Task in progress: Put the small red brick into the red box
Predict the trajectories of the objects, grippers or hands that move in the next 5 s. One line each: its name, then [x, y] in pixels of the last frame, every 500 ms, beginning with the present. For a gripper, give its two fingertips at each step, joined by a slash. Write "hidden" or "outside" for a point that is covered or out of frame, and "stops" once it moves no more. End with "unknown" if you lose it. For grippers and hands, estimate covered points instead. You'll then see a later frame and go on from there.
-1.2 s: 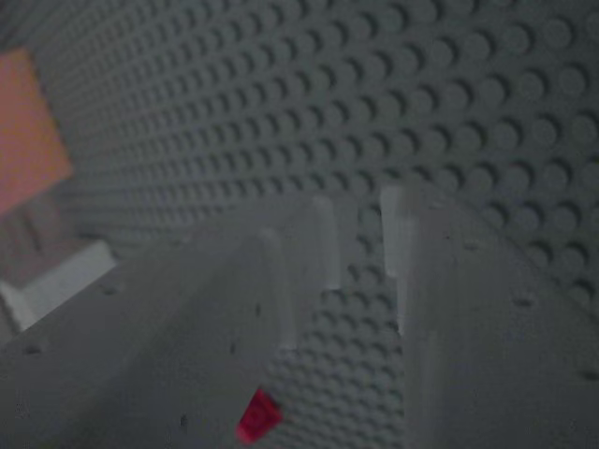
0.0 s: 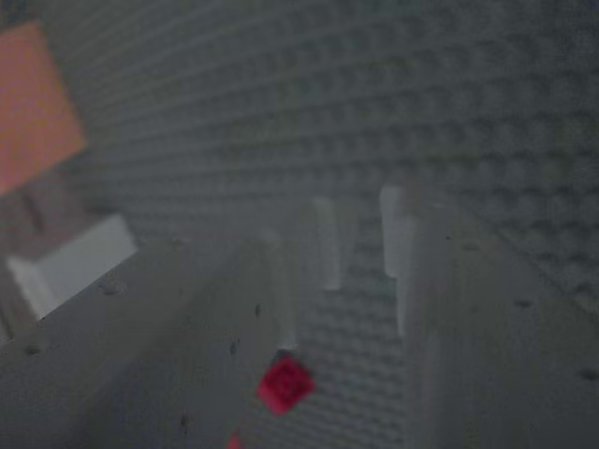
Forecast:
small red brick: [285, 384] [263, 305] [241, 226] [219, 147] [242, 161] [265, 174] [290, 189] [319, 205] [330, 212] stops
white robot gripper: [348, 217]/[386, 210] [282, 215]/[386, 210] [216, 213]/[386, 210] [150, 211]/[386, 210] [148, 211]/[386, 210] [146, 211]/[386, 210] [174, 212]/[386, 210] [245, 214]/[386, 210] [273, 215]/[386, 210] stops

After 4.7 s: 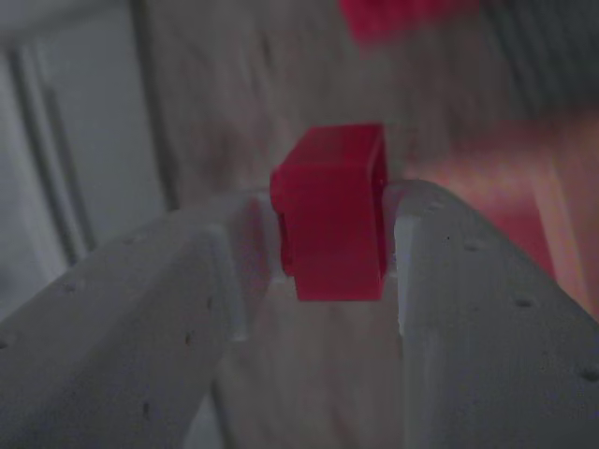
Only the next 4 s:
white robot gripper: [273, 215]/[386, 210] [273, 215]/[386, 210] [285, 215]/[386, 210] [314, 216]/[386, 210] [342, 217]/[386, 210] [348, 217]/[386, 210] stops

